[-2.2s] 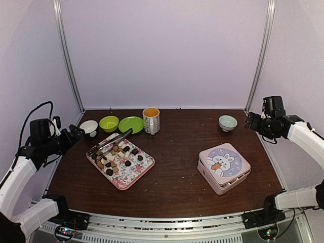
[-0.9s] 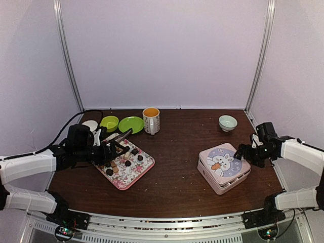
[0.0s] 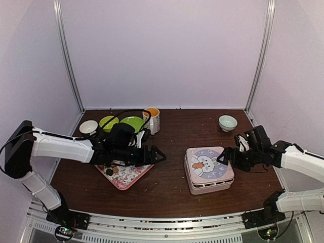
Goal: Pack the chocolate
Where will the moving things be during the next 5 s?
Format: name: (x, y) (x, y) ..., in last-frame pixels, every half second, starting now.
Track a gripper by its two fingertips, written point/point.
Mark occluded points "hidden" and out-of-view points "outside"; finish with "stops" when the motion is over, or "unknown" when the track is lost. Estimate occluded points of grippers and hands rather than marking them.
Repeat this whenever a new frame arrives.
pink bunny tin lid: (210, 165) (210, 165) (210, 165) (210, 165) (210, 165) (209, 163) (206, 154) (200, 142) (201, 129) (208, 118) (215, 114)
robot's left gripper: (153, 161)/(166, 158) (171, 156)/(183, 153) (181, 154)/(191, 153) (182, 152)/(191, 151) (186, 152)/(193, 151) (190, 150)/(192, 149) (191, 133)/(192, 133) (190, 117)/(191, 116) (191, 111)/(191, 110) (187, 85)/(186, 85) (187, 83)/(186, 82)
robot's right gripper: (217, 160)/(232, 166) (217, 159)/(234, 164) (216, 159)/(230, 163) (221, 166)/(235, 169) (225, 175)/(238, 179) (224, 175)/(238, 180) (226, 161)/(240, 165) (226, 143)/(236, 147) (225, 139)/(232, 141) (230, 126)/(229, 127) (237, 121)/(236, 121)

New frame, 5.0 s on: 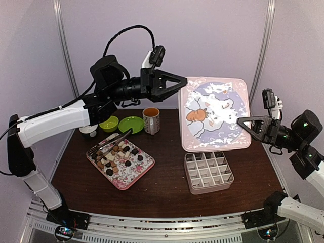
pink bunny tin lid: (215, 114) (227, 117) (239, 124) (250, 142) (246, 153) (243, 155) (240, 162) (240, 162) stops
pink tin box with white dividers: (209, 172) (209, 172) (209, 172) (209, 172) (209, 172) (208, 172) (205, 173) (198, 174) (194, 175) stops
robot's left gripper: (187, 83)/(186, 82) (178, 108)/(181, 104) (156, 114)/(165, 113) (154, 118)/(162, 118) (154, 119)/(162, 118) (154, 119)/(162, 119) (152, 121)/(161, 121) (152, 122)/(160, 122) (159, 153)/(168, 154) (167, 171)/(176, 172) (170, 174)/(179, 174)
robot's right gripper: (237, 121)/(236, 121) (237, 120)/(237, 120) (247, 124)/(249, 124) (247, 139)/(248, 138) (238, 150)/(241, 148) (233, 154)/(236, 152) (227, 165)/(233, 163) (217, 168)/(223, 166) (222, 161)/(228, 160) (223, 164)/(230, 163) (223, 167)/(229, 166)

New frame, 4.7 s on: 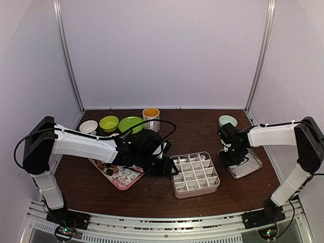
pink bunny tin lid: (240, 162) (237, 164) (234, 165) stops
floral tray of chocolates: (120, 161) (120, 161) (120, 161) (120, 161) (120, 161) (120, 161) (120, 161) (123, 164) (131, 172) (134, 175) (134, 175)
metal tongs: (109, 145) (109, 145) (109, 145) (109, 145) (109, 145) (109, 145) (109, 145) (114, 147) (127, 152) (132, 154) (132, 154)
robot's left gripper: (168, 173)/(178, 173) (170, 174)/(179, 174) (171, 173)/(180, 172) (170, 171)/(179, 170) (175, 162)/(184, 161) (148, 157)/(158, 161) (143, 168)/(150, 172) (149, 171)/(150, 172) (153, 195)/(156, 203) (119, 165)/(133, 173) (91, 171)/(91, 171)
robot's right gripper: (223, 165)/(230, 164) (221, 168)/(227, 167) (214, 168)/(217, 168) (215, 157)/(220, 157) (221, 150)/(227, 151) (222, 147)/(228, 147) (222, 146)/(227, 146) (221, 146)/(226, 147) (215, 150)/(221, 150) (214, 150)/(219, 150) (211, 149)/(216, 149)

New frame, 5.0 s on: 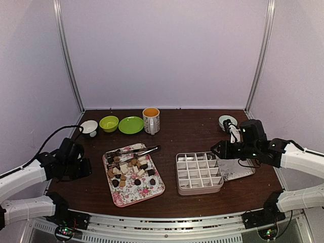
floral tray of chocolates: (134, 175) (136, 174) (139, 172) (142, 171) stops
metal tongs: (132, 154) (135, 153) (142, 153) (146, 152) (146, 152) (146, 152) (146, 151) (145, 150) (144, 137) (143, 123) (147, 120)
robot's left gripper: (90, 170)/(91, 170) (106, 166)/(106, 165) (117, 156)/(117, 156) (124, 141)/(132, 142) (151, 133)/(164, 144) (163, 137)/(170, 151) (166, 145)/(170, 157) (168, 147)/(169, 151) (161, 119)/(163, 123) (152, 102)/(155, 106) (159, 92)/(160, 92)
robot's right gripper: (211, 150)/(216, 150) (210, 147)/(215, 148) (212, 147)/(217, 147) (223, 141)/(229, 140) (224, 133)/(232, 132) (226, 131)/(236, 129) (227, 132)/(237, 129) (227, 133)/(237, 130) (223, 136)/(232, 133) (208, 139)/(217, 135) (177, 146)/(185, 135)

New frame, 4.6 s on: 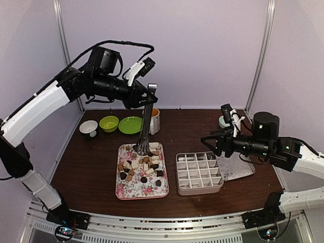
metal tongs: (146, 120) (148, 120) (149, 120) (147, 145) (144, 172) (145, 176) (145, 176) (145, 176) (144, 177) (143, 177) (139, 165)
robot's left gripper: (155, 98)/(157, 101) (158, 87)/(158, 88) (152, 88)/(152, 89) (150, 129)/(153, 132) (142, 139)/(147, 143) (141, 138)/(148, 143) (148, 160)/(154, 164) (152, 162)/(154, 164) (150, 162)/(154, 165) (153, 166)/(153, 166) (149, 155)/(149, 155)
robot's right gripper: (201, 141)/(209, 135) (172, 147)/(179, 135) (157, 147)/(165, 135) (155, 151)/(164, 140) (162, 151)/(171, 140) (165, 152)/(175, 142) (181, 147)/(191, 138) (183, 148)/(194, 139) stops

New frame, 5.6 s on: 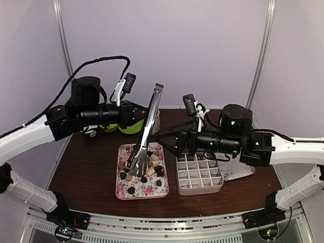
metal tongs: (145, 133) (149, 126) (151, 124) (153, 125) (157, 129) (153, 128) (153, 124) (152, 122) (155, 125) (158, 130) (159, 133)
robot's left gripper: (150, 112)/(151, 112) (154, 106)/(154, 106) (150, 101)/(150, 101) (135, 106)/(139, 107) (140, 113)/(144, 115) (151, 109)/(151, 109) (150, 105)/(150, 105) (148, 99)/(148, 99) (153, 104)/(153, 104) (157, 110)/(157, 110) (160, 115)/(161, 114)
robot's right gripper: (155, 139)/(167, 130) (144, 135)/(151, 130) (145, 130)/(147, 129) (153, 130)/(155, 128) (157, 135)/(158, 133) (151, 137)/(154, 134) (151, 145)/(156, 138) (153, 156)/(156, 150) (149, 154)/(153, 151) (151, 143)/(155, 142) (152, 139)/(155, 141)

